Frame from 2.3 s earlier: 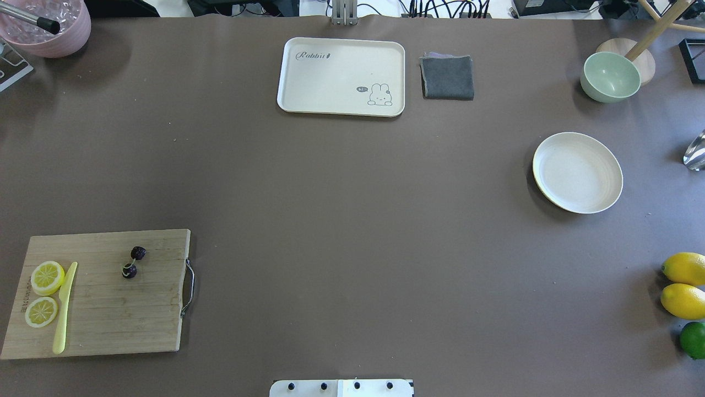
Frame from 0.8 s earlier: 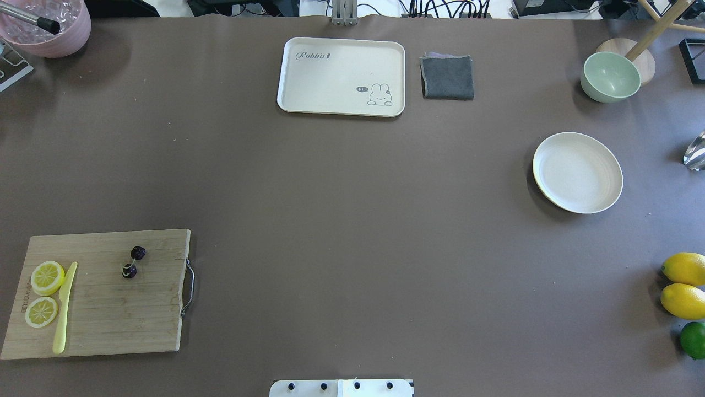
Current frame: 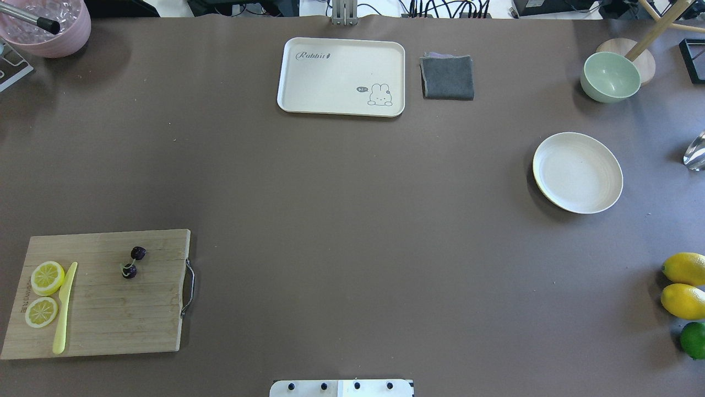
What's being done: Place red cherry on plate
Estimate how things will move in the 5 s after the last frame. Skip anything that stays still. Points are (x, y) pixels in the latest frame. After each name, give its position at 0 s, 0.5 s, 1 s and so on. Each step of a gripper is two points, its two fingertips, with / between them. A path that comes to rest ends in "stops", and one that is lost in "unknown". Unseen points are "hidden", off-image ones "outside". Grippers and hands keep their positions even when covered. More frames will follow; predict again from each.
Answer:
round white plate: (577, 173) (577, 173) (577, 173) (571, 170) (548, 156) (480, 158) (385, 170) (353, 193) (323, 208) (316, 211) (316, 211)
robot's right gripper: outside (655, 167)/(692, 165) (614, 176)/(646, 178) (604, 179)/(626, 184) (594, 170)/(595, 171) (515, 157)/(516, 158) (429, 186)/(430, 187) (378, 224)/(380, 225) (359, 224)/(362, 225) (352, 197)/(383, 211) (433, 144)/(475, 156)

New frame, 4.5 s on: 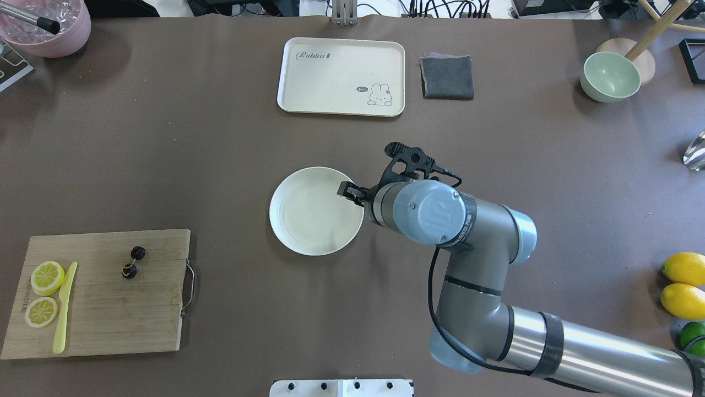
pair of dark red cherries: (133, 262) (133, 262) (133, 262) (133, 262) (133, 262) (133, 262) (140, 252) (200, 219) (270, 197) (309, 200) (327, 205)
robot's left gripper: outside outside (63, 186)/(103, 193) (104, 237)/(144, 243) (114, 263)/(137, 267) (123, 268)/(129, 269) (132, 258)/(132, 258) (191, 224)/(192, 224) (266, 196)/(267, 196) (314, 202)/(316, 202) (300, 203)/(329, 197)
robot's right gripper: (353, 195)/(385, 209) (438, 142)/(480, 154) (569, 118)/(615, 119) (668, 117)/outside (689, 121)/outside (691, 121)/outside (702, 127)/outside outside outside stops

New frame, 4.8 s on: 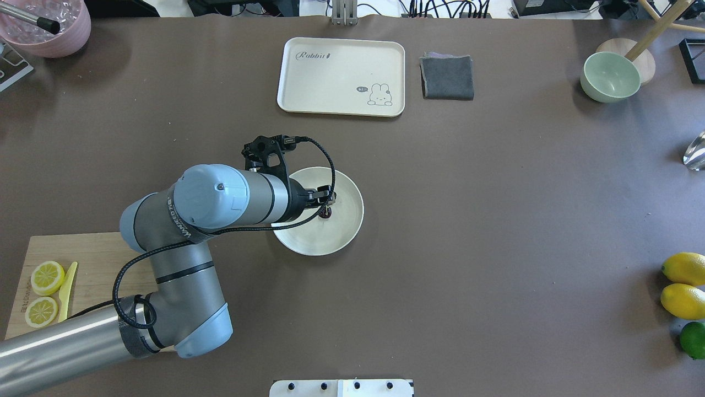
robot's left gripper: (309, 204)/(326, 200) (261, 188)/(304, 181) (111, 100)/(162, 97) outside outside outside outside outside outside outside outside

